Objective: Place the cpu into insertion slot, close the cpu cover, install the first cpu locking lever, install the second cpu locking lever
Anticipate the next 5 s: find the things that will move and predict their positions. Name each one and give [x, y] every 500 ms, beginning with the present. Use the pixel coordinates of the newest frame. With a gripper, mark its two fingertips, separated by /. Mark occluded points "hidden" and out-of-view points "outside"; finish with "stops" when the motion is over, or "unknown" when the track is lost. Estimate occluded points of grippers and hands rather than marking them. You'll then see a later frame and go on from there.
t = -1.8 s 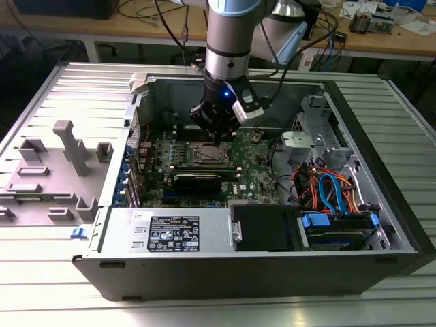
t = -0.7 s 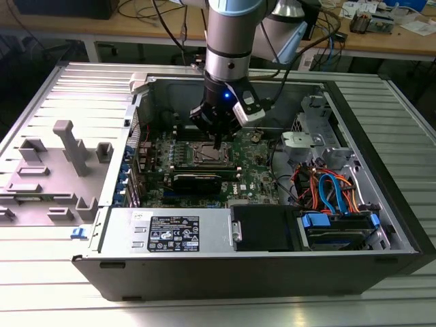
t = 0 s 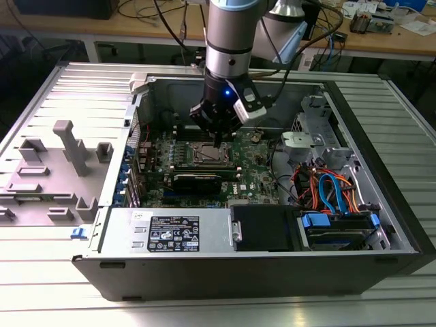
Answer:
gripper: [217, 144]/[217, 144] [218, 148]/[217, 148] [218, 152]/[218, 152] [214, 153]/[214, 153] [213, 153]/[213, 153] [210, 155]/[210, 155] [207, 155]/[206, 155] [200, 156]/[199, 156] [198, 158]/[198, 158] stops

